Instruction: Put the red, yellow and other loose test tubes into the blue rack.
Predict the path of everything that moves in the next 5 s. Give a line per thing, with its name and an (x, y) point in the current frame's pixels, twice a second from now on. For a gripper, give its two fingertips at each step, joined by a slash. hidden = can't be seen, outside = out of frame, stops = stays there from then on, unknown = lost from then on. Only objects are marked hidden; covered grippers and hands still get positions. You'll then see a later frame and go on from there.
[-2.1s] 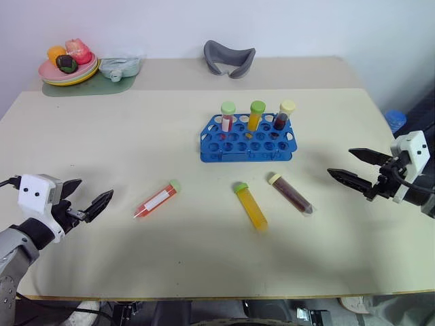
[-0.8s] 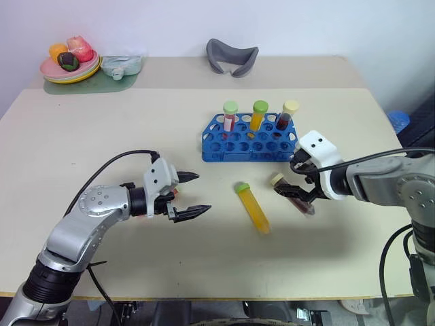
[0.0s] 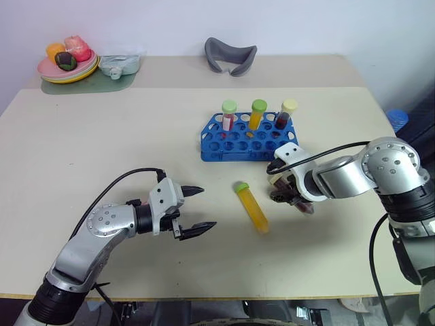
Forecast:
dark red test tube with cream cap: (292, 194) (287, 174) (285, 136) (290, 126) (290, 126) (292, 126) (293, 128) (287, 132) (286, 138) stops
left gripper: (205, 190)/(217, 223) (201, 186)/(215, 218) (201, 170)/(218, 198) (208, 153)/(230, 178) (212, 153)/(233, 179) (210, 159)/(230, 185) (207, 162)/(227, 188) (206, 162)/(227, 188) (200, 161)/(220, 186) (189, 160)/(208, 185) (184, 165)/(201, 191)
right gripper: (271, 197)/(292, 181) (274, 170)/(286, 162) (275, 128)/(290, 123) (283, 114)/(302, 114) (283, 112)/(302, 112) (284, 111)/(304, 113) (287, 114)/(307, 115) (282, 117)/(304, 116) (281, 131)/(313, 118) (268, 177)/(291, 154) (237, 198)/(259, 180)

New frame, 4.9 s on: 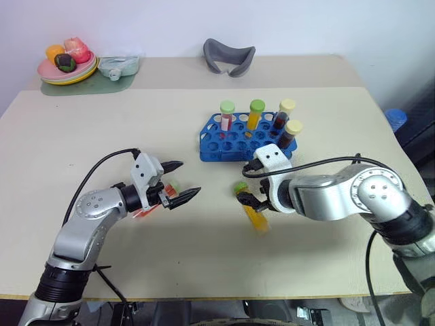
yellow test tube with green cap: (252, 207) (252, 207) (257, 200) (252, 165) (257, 127) (258, 123) (257, 128) (255, 133) (254, 137) stops
left gripper: (184, 163)/(201, 188) (185, 175)/(199, 203) (187, 186)/(200, 216) (187, 190)/(199, 220) (187, 175)/(202, 202) (188, 166)/(205, 191) (187, 163)/(205, 188) (184, 162)/(203, 187) (179, 158)/(199, 182) (153, 164)/(171, 187) (149, 187)/(165, 205)
right gripper: (237, 197)/(260, 179) (238, 200)/(259, 184) (244, 191)/(258, 184) (238, 156)/(253, 147) (246, 114)/(267, 109) (250, 109)/(271, 108) (249, 107)/(273, 104) (246, 99)/(277, 92) (244, 79)/(285, 64) (233, 189)/(245, 149) (232, 210)/(241, 168)

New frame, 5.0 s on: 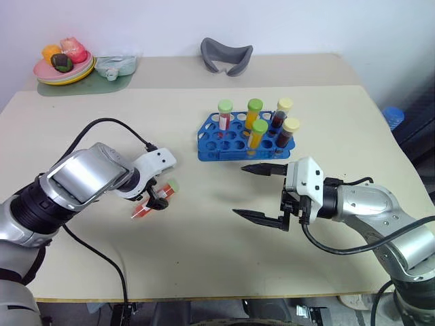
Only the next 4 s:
yellow test tube with green cap: (254, 137) (257, 137) (259, 137) (264, 138) stops
red test tube with white label and light green cap: (158, 199) (155, 195) (164, 179) (217, 124) (232, 119) (235, 130) (235, 134) (233, 139) (233, 139)
left gripper: (149, 187)/(165, 205) (151, 186)/(163, 198) (165, 169)/(174, 179) (217, 111)/(230, 120) (231, 106)/(246, 112) (231, 120)/(247, 126) (228, 118)/(246, 127) (192, 115)/(220, 131) (120, 160)/(145, 176)
right gripper: (232, 210)/(241, 168) (231, 212)/(239, 171) (233, 208)/(243, 171) (246, 187)/(267, 164) (252, 188)/(274, 169) (254, 188)/(276, 170) (256, 185)/(279, 167) (278, 182)/(303, 165) (317, 190)/(344, 174)

